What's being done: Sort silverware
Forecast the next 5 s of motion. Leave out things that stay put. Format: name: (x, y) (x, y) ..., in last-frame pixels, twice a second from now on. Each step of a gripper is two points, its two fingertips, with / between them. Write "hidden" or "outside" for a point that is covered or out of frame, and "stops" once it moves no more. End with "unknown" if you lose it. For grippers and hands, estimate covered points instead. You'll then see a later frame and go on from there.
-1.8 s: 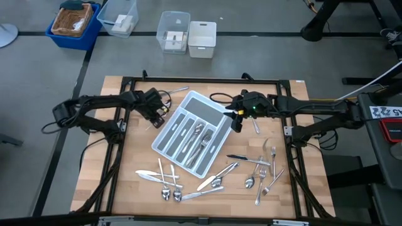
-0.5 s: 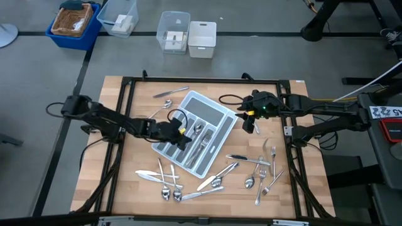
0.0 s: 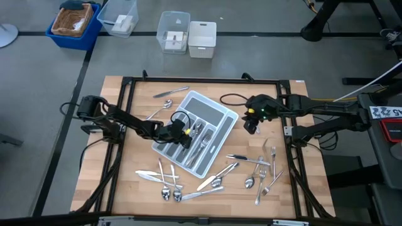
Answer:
silver table knife: (248, 159) (248, 159) (248, 159) (248, 159) (248, 159) (248, 158) (248, 158) (247, 162) (241, 165) (201, 155) (184, 145)
robot's left gripper: (192, 139)/(192, 139) (194, 137)/(195, 138) (195, 135)/(197, 137) (195, 135)/(196, 136) (195, 135)/(196, 136) (193, 136)/(194, 137) (194, 136)/(194, 138) (193, 137)/(193, 139) (183, 128)/(182, 130) (168, 127)/(168, 129) (165, 128)/(165, 130)
robot's right gripper: (242, 119)/(245, 114) (245, 135)/(247, 131) (247, 154)/(248, 149) (251, 167)/(251, 162) (249, 164)/(249, 158) (251, 161)/(251, 156) (251, 160)/(251, 158) (249, 164)/(249, 163) (242, 167)/(242, 165) (199, 157)/(199, 156) (173, 137)/(174, 137)

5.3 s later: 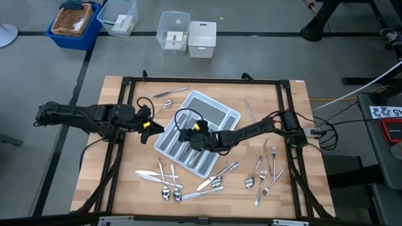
robot's left gripper: (164, 129)/(164, 131) (163, 127)/(164, 129) (163, 127)/(164, 129) (163, 127)/(163, 129) (161, 123)/(162, 125) (161, 122)/(162, 123) stops
robot's right gripper: (181, 129)/(182, 130) (185, 129)/(186, 129) (184, 128)/(186, 129) (181, 131)/(183, 131) (193, 106)/(196, 105) (202, 103)/(205, 102) (199, 113)/(202, 111) (194, 125)/(196, 122) (195, 116)/(197, 114) (193, 116)/(195, 113) (186, 118)/(188, 116)

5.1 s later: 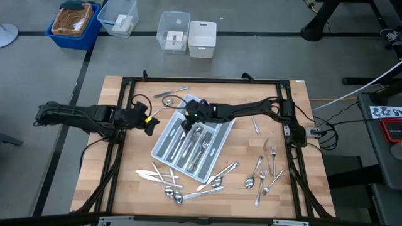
silver spoon: (160, 110) (160, 110) (160, 110) (160, 110) (160, 110) (162, 111) (165, 115) (175, 131) (182, 141) (187, 144) (190, 144)
robot's left gripper: (158, 120)/(159, 121) (157, 114)/(159, 116) (160, 110)/(162, 112) (161, 107)/(163, 108) (160, 109)/(161, 110) (163, 111)/(163, 111) (168, 112)/(168, 112) (180, 129)/(180, 129) (192, 140)/(192, 140) (192, 143)/(193, 143) (193, 142)/(194, 143)
robot's right gripper: (184, 116)/(187, 113) (182, 107)/(184, 104) (215, 96)/(217, 93) (244, 88)/(247, 85) (260, 101)/(262, 99) (256, 119)/(259, 117) (258, 126)/(261, 125) (256, 122)/(259, 121) (255, 121)/(258, 120) (254, 120)/(257, 120) (253, 117)/(257, 116)

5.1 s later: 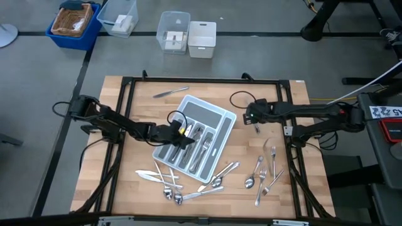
silver table knife: (252, 117) (252, 117) (252, 117) (250, 118) (246, 118) (240, 116) (232, 113) (220, 111) (210, 112) stops
robot's left gripper: (193, 141)/(195, 142) (193, 137)/(194, 138) (193, 137)/(194, 138) (193, 137)/(194, 138) (193, 137)/(194, 138) (193, 137)/(194, 138) (193, 135)/(193, 136) (193, 134)/(193, 135) (192, 118)/(193, 119) (192, 113)/(194, 113) (202, 111)/(204, 111)
robot's right gripper: (254, 117)/(258, 116) (251, 119)/(255, 118) (252, 122)/(254, 121) (251, 122)/(252, 122) (247, 121)/(248, 120) (241, 117)/(242, 116) (233, 115)/(234, 115) (220, 115)/(221, 114) (211, 117)/(211, 116) stops

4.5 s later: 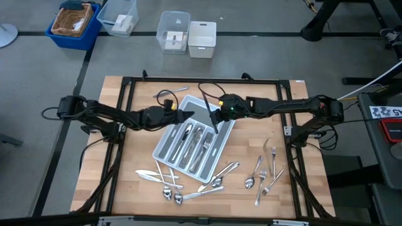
silver table knife: (210, 113) (209, 112) (209, 112) (208, 112) (208, 113) (199, 121) (183, 133) (178, 135) (179, 138) stops
robot's left gripper: (192, 113)/(194, 113) (202, 111)/(204, 111) (208, 109)/(211, 109) (210, 109)/(211, 109) (211, 110)/(211, 110) (204, 117)/(204, 117) (183, 136)/(183, 136) (181, 135)/(181, 135) (180, 135)/(182, 136) (181, 130)/(182, 131) (177, 95)/(179, 96)
robot's right gripper: (210, 116)/(211, 116) (209, 114)/(210, 114) (209, 114)/(210, 114) (209, 115)/(210, 114) (209, 115)/(210, 114) (208, 125)/(209, 125) stops

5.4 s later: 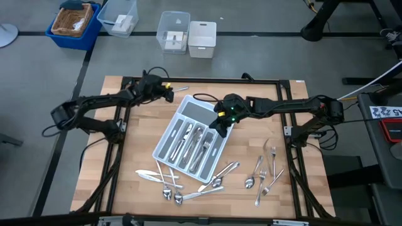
silver table knife: (171, 92) (171, 92) (171, 92) (171, 92) (167, 98) (157, 117) (153, 124) (153, 124) (153, 124) (155, 122) (166, 114)
robot's left gripper: (170, 87)/(173, 88) (168, 88)/(172, 90) (173, 89)/(176, 93) (170, 92)/(172, 94) (167, 99)/(168, 100) (156, 118)/(158, 119) (153, 123)/(154, 124) (153, 123)/(155, 125) (152, 123)/(153, 124) (154, 120)/(155, 120) (156, 115)/(157, 116)
robot's right gripper: (209, 127)/(210, 126) (206, 116)/(207, 115) (206, 100)/(207, 99) (209, 100)/(209, 100) (209, 101)/(210, 100) (211, 102)/(211, 102) (211, 103)/(212, 102) (211, 103)/(212, 102) (211, 103)/(212, 102) (212, 104)/(213, 103) (214, 105)/(214, 104)

